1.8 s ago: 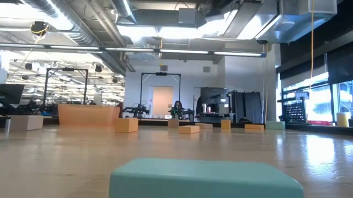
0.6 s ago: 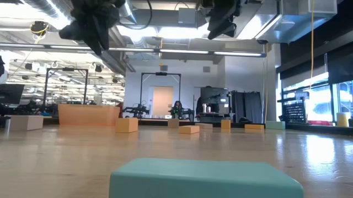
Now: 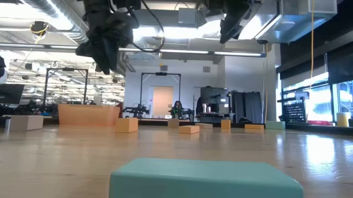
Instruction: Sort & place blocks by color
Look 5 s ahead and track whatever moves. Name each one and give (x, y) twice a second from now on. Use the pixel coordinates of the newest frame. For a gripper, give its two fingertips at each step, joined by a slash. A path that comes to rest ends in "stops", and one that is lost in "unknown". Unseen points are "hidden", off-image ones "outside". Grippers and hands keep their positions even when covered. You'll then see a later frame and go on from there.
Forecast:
robot's left gripper: (108, 74)/(114, 71) (119, 74)/(125, 70) (127, 73)/(133, 69) (126, 75)/(133, 71) (119, 79)/(127, 76) (122, 88)/(132, 85) (122, 91)/(142, 84) (116, 120)/(143, 117) (114, 132)/(140, 131) (118, 132)/(140, 131) (121, 132)/(131, 132)
robot's right gripper: (224, 35)/(222, 43) (237, 21)/(234, 29) (237, 53)/(237, 59) (232, 50)/(232, 56) stops

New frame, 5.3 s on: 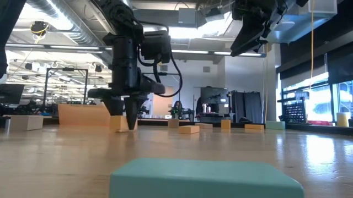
large orange block: (123, 124) (112, 105) (101, 86) (92, 99) hidden hidden hidden hidden hidden hidden hidden
robot's left gripper: (121, 129)/(130, 129) (114, 104)/(121, 104) (102, 91)/(109, 91) (92, 103)/(98, 103) (91, 104)/(100, 105) (110, 91)/(115, 90) (134, 84)/(140, 81) (145, 80)/(149, 75) (147, 77)/(149, 70) (139, 79)/(141, 71) (138, 79)/(141, 71)
robot's right gripper: (232, 50)/(232, 56) (232, 50)/(232, 56) (232, 50)/(232, 56) (232, 50)/(232, 56) (232, 50)/(232, 56) (231, 50)/(231, 55) (230, 49)/(230, 55) (229, 54)/(225, 57) (204, 84)/(198, 84) (196, 100)/(192, 99) (193, 96)/(188, 95)

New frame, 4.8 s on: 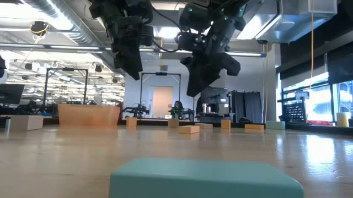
flat orange block: (189, 129) (189, 129) (188, 129) (181, 129) (172, 128) (166, 128) (166, 128) (166, 128) (158, 110) (139, 95) (105, 84)
robot's left gripper: (138, 79)/(141, 71) (138, 79)/(140, 71) (137, 79)/(139, 72) (137, 79)/(139, 72) (136, 80)/(138, 73) (156, 83)/(157, 79) (166, 113)/(166, 113) (163, 132)/(163, 135) (159, 131)/(160, 132) (136, 80)/(139, 80) (104, 85)/(109, 87)
robot's right gripper: (193, 96)/(190, 95) (197, 97)/(190, 96) (204, 123)/(201, 124) (179, 125)/(177, 125) (188, 113)/(188, 115) (203, 65)/(204, 71) (218, 31)/(220, 36) (222, 32)/(224, 37) stops

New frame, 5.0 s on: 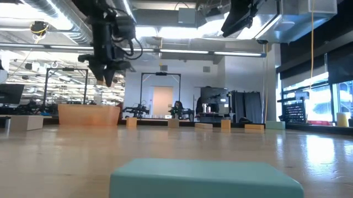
flat orange block: (105, 84) (102, 97) hidden hidden hidden hidden hidden hidden hidden hidden hidden
robot's left gripper: (104, 85)/(109, 87) (101, 102)/(106, 104) (103, 103)/(112, 105) (128, 103)/(135, 102) (132, 110)/(139, 111) (129, 115)/(136, 117) (129, 115)/(135, 117) (130, 116)/(137, 118) (135, 118)/(141, 118) (137, 111)/(143, 113) (136, 118)/(143, 118)

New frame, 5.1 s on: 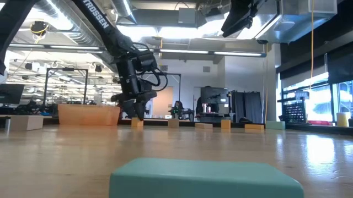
small orange block: (137, 122) (139, 123) (125, 102) (99, 102) hidden hidden hidden hidden hidden hidden hidden
robot's left gripper: (135, 120)/(143, 121) (137, 122)/(141, 123) (123, 102)/(127, 103) (97, 101)/(102, 102) (95, 102)/(104, 104) (100, 93)/(107, 92) (50, 72)/(64, 75) (14, 79)/(33, 87) (9, 100)/(31, 106) (3, 117)/(26, 122) (9, 128)/(26, 131)

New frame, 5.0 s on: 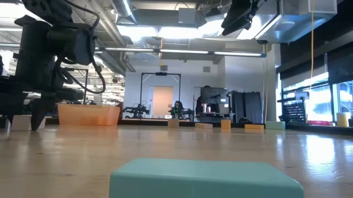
taupe brown block: (28, 123) (61, 105) (135, 23) (151, 5) (156, 8) (161, 3) (163, 1) (166, 1) (166, 1) (170, 1) (175, 0)
robot's left gripper: (9, 128)/(26, 131) (54, 110)/(61, 111) (132, 31)/(133, 22) (149, 15)/(148, 2) (156, 14)/(155, 1) (158, 10)/outside (162, 7)/outside (166, 6)/outside (166, 7)/outside (165, 20)/(162, 1) (159, 45)/(158, 35)
robot's right gripper: (222, 28)/(223, 35) (223, 29)/(222, 34) (210, 15)/(202, 16) (182, 1)/(175, 0) (182, 0)/outside (179, 0)/outside outside outside outside outside outside

